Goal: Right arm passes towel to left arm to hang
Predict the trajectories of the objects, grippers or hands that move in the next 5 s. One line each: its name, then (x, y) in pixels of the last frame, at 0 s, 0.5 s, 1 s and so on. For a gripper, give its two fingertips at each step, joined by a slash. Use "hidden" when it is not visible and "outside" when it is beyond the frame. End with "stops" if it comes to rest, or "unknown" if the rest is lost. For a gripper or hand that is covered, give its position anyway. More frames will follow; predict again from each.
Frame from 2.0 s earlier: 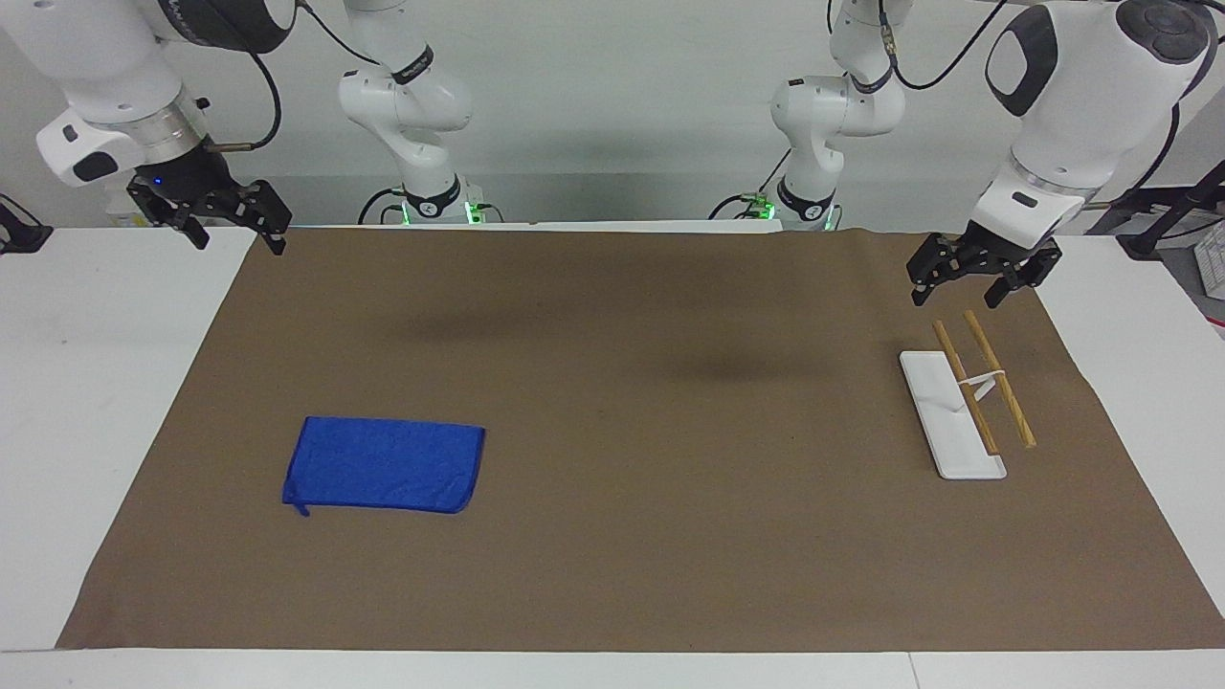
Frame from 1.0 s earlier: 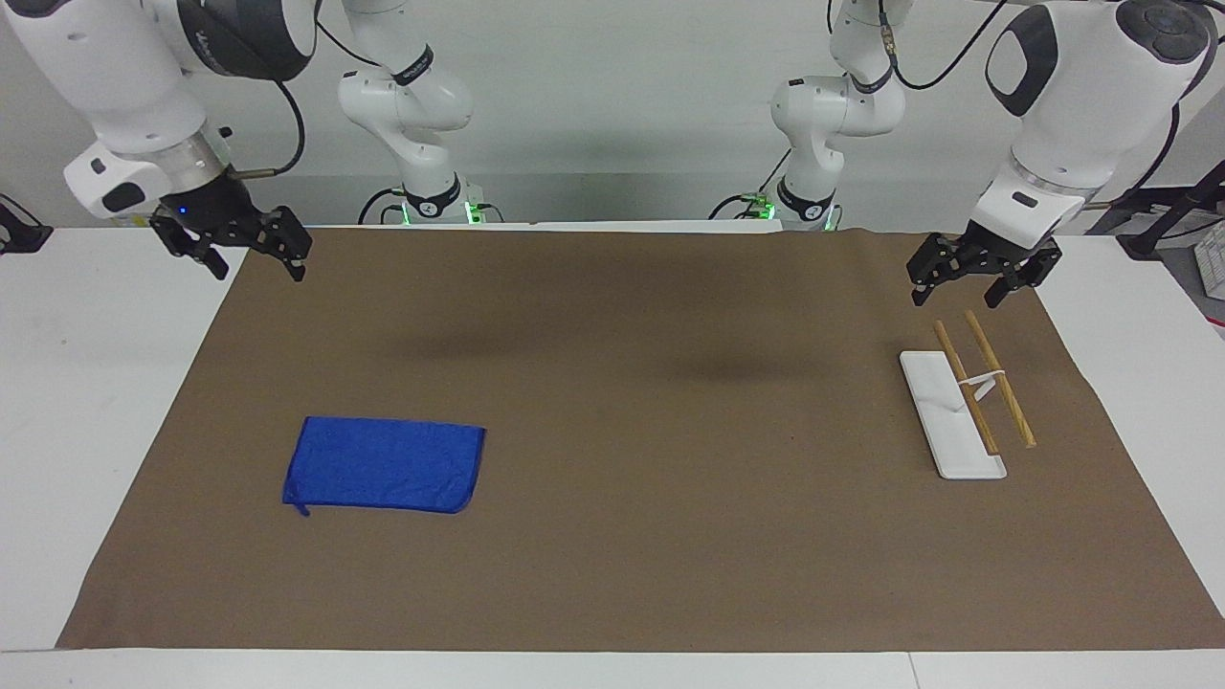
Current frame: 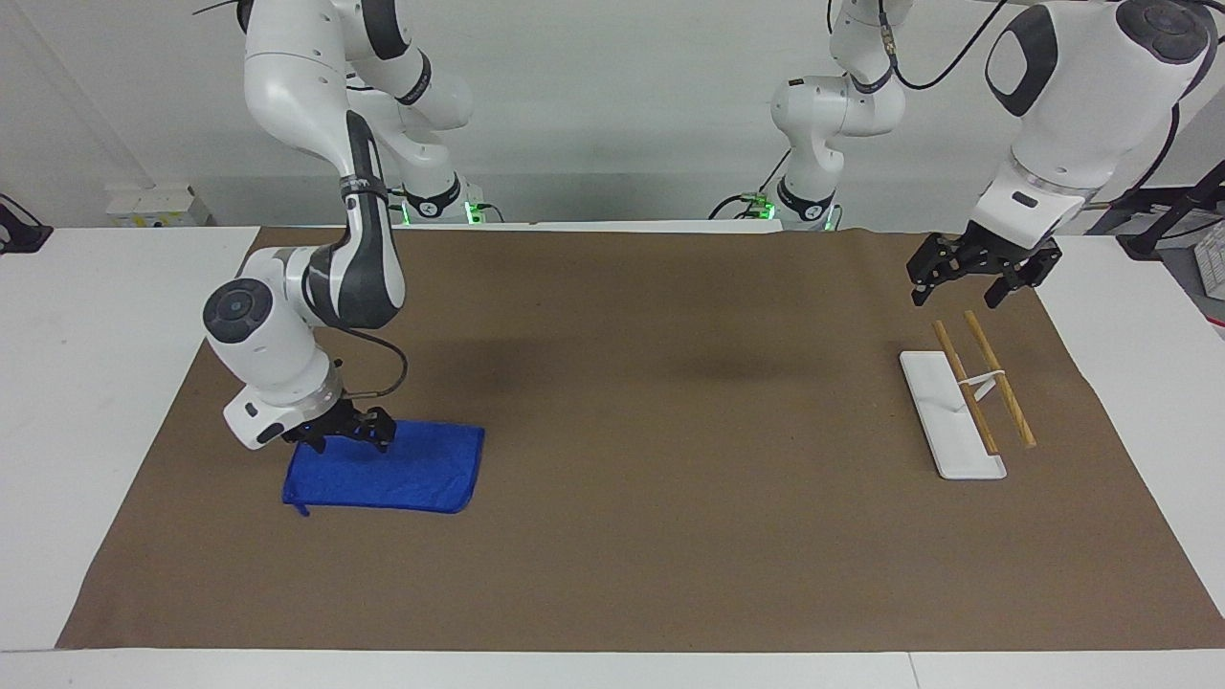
blue towel: (385, 465) (385, 465) (385, 465) (385, 465) (385, 465) (385, 466) (400, 458) (437, 433) (540, 396) (630, 362) (681, 378)
robot's left gripper: (922, 300)/(990, 301) (923, 300)/(990, 301) (923, 300)/(991, 301) (923, 300)/(991, 301) (923, 300)/(991, 301) (923, 300)/(991, 301) (923, 300)/(991, 301) (922, 300)/(990, 301) (916, 308)/(977, 299) (880, 335)/(909, 303) (841, 366)/(829, 320)
robot's right gripper: (324, 448)/(382, 448) (349, 460)/(402, 458) (358, 461)/(405, 460) (360, 461)/(405, 460) (356, 467)/(403, 466) (362, 469)/(397, 468) (378, 460)/(382, 460) (420, 424)/(424, 424) (526, 388)/(529, 389) (606, 360)/(608, 362) (653, 375)/(654, 378)

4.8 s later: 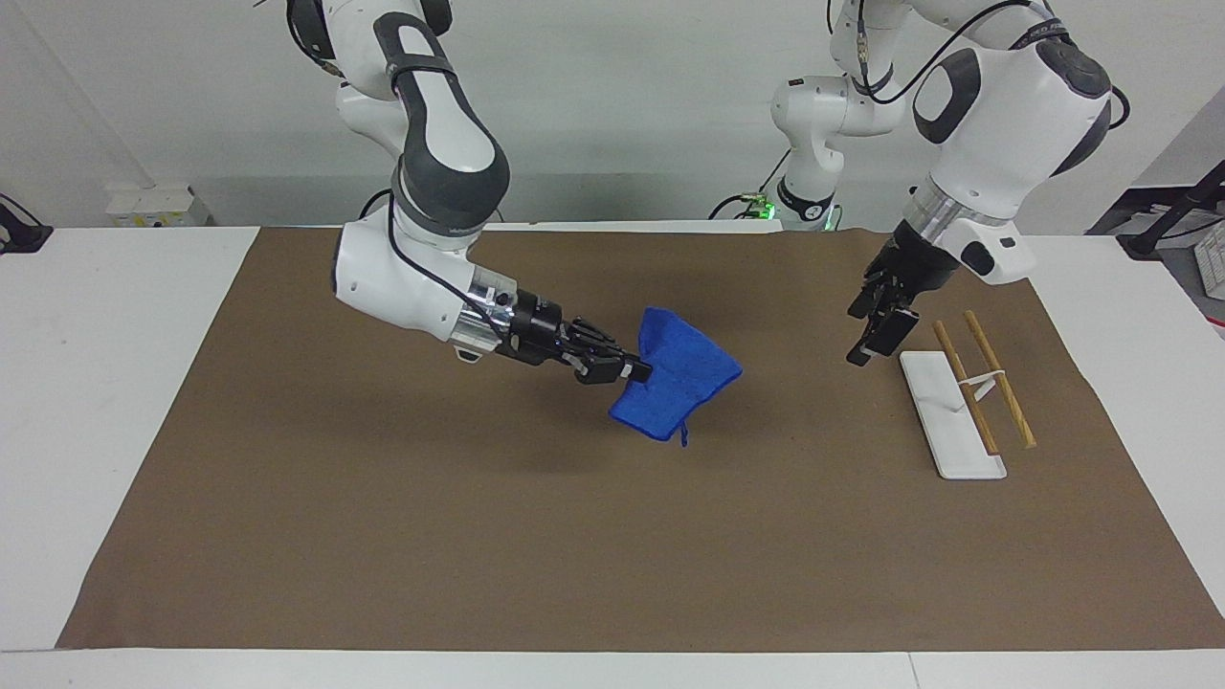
blue towel: (676, 375) (692, 383) (714, 375) (714, 375) (712, 377) (715, 378) (757, 413) (756, 406) (862, 411) (925, 402) (937, 393)
robot's left gripper: (857, 361)/(854, 318) (817, 391)/(794, 344) (793, 416)/(766, 370) (766, 413)/(745, 371) (750, 397)/(748, 394) (753, 397)/(752, 395) (759, 396)/(758, 395) (797, 402)/(797, 400) (901, 398)/(901, 397) (980, 382)/(980, 381) (964, 371)/(964, 369)
robot's right gripper: (648, 372)/(649, 374) (666, 376)/(667, 379) (685, 370)/(685, 373) (687, 370)/(687, 373) (686, 370)/(687, 373) (686, 368)/(687, 375) (637, 372)/(660, 392) (487, 422)/(538, 431) (315, 374)/(385, 382) (229, 272)/(308, 281) (223, 214)/(301, 221)

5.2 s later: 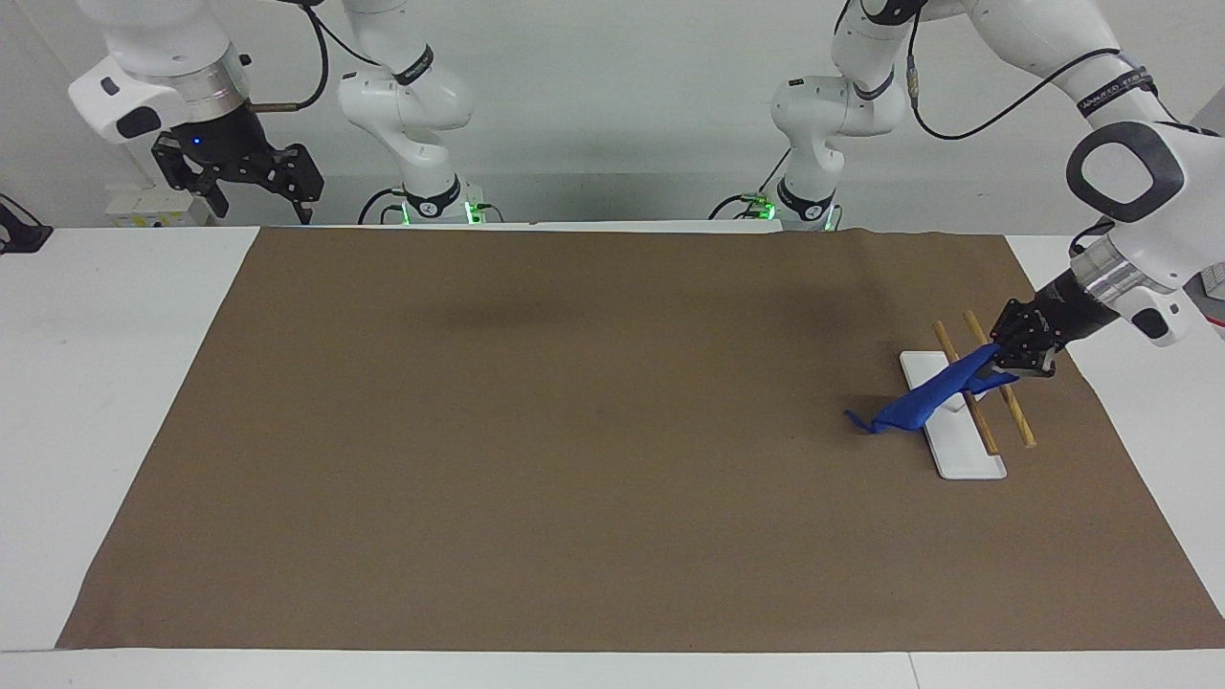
blue towel: (938, 392) (989, 402) (1002, 407) (988, 418) stops
robot's left gripper: (981, 373)/(981, 372) (1051, 377)/(1051, 376) (1107, 375)/(1107, 374) (1095, 382)/(1098, 377) (1101, 385)/(1118, 364) (1054, 392)/(1105, 379) (999, 367)/(1058, 360) (944, 331)/(1004, 326) (932, 322)/(994, 317) (934, 315)/(996, 311) (935, 306)/(997, 301)

